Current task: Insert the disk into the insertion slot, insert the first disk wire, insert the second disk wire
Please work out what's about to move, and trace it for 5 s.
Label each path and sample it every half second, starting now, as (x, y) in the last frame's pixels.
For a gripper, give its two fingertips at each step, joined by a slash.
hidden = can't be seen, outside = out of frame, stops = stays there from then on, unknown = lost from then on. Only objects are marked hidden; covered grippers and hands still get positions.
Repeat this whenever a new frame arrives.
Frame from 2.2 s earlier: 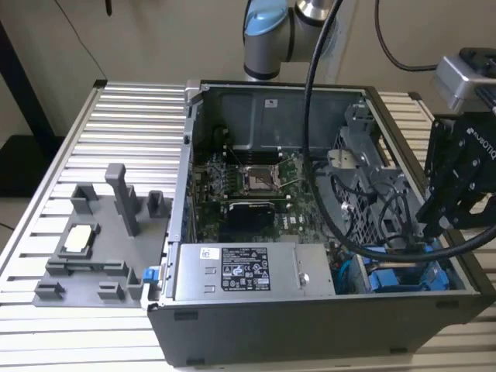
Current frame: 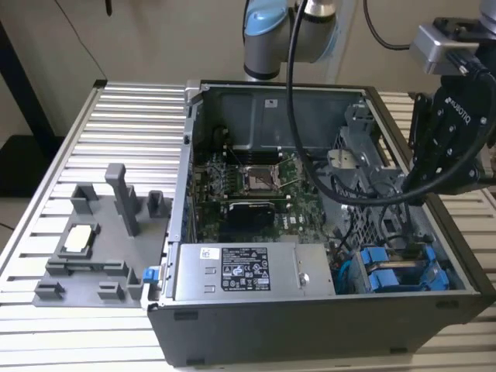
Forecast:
black Robotiq gripper: (404, 188)/(415, 205) (397, 183)/(408, 200) (390, 181)/(400, 198) (381, 182)/(391, 199) (373, 182)/(383, 199) (369, 182)/(379, 199) (369, 182)/(379, 199) (369, 183)/(379, 200) (368, 184)/(378, 201) stops

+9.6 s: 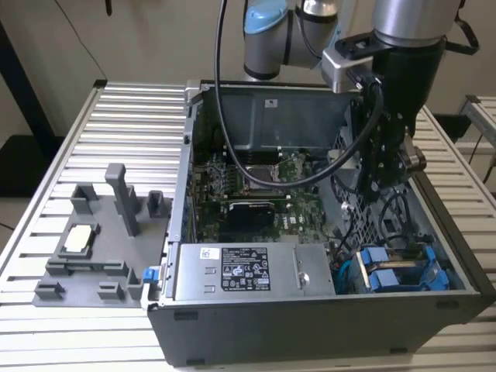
black disk wire: (349, 190) (349, 190) (349, 190) (349, 190) (349, 188) (350, 188) (350, 188) (351, 188) (352, 191) (354, 195) (355, 198)
black Robotiq gripper: (359, 190)/(368, 202) (359, 192)/(368, 202) (360, 194)/(367, 203) (360, 196)/(367, 204) (361, 198)/(367, 204) (362, 199)/(367, 204) (363, 200)/(368, 205) (365, 201)/(369, 206) (367, 204)/(372, 210) (371, 208)/(375, 214) (374, 212)/(379, 218)

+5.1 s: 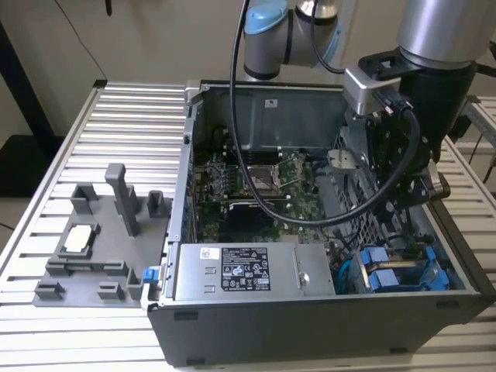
black disk wire: (356, 199) (359, 202) (363, 205) (365, 207) (363, 206) (362, 205) (360, 204) (363, 204) (365, 205) (367, 208) (369, 210)
black Robotiq gripper: (375, 213)/(380, 219) (380, 219)/(384, 225) (383, 224)/(387, 230) (384, 226)/(388, 233) (381, 223)/(386, 230) (379, 220)/(384, 228) (377, 217)/(382, 225) (380, 219)/(386, 228) (384, 222)/(390, 231) (387, 226)/(393, 235) (391, 230)/(397, 239)

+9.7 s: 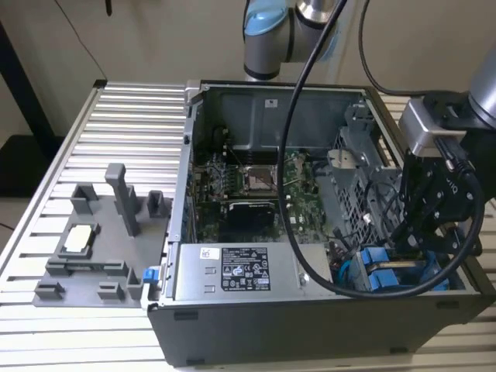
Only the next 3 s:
black Robotiq gripper: (391, 239)/(397, 247) (390, 240)/(396, 249) (390, 240)/(396, 249) (392, 236)/(399, 249) (394, 232)/(402, 249) (396, 228)/(405, 248) (398, 225)/(408, 248)

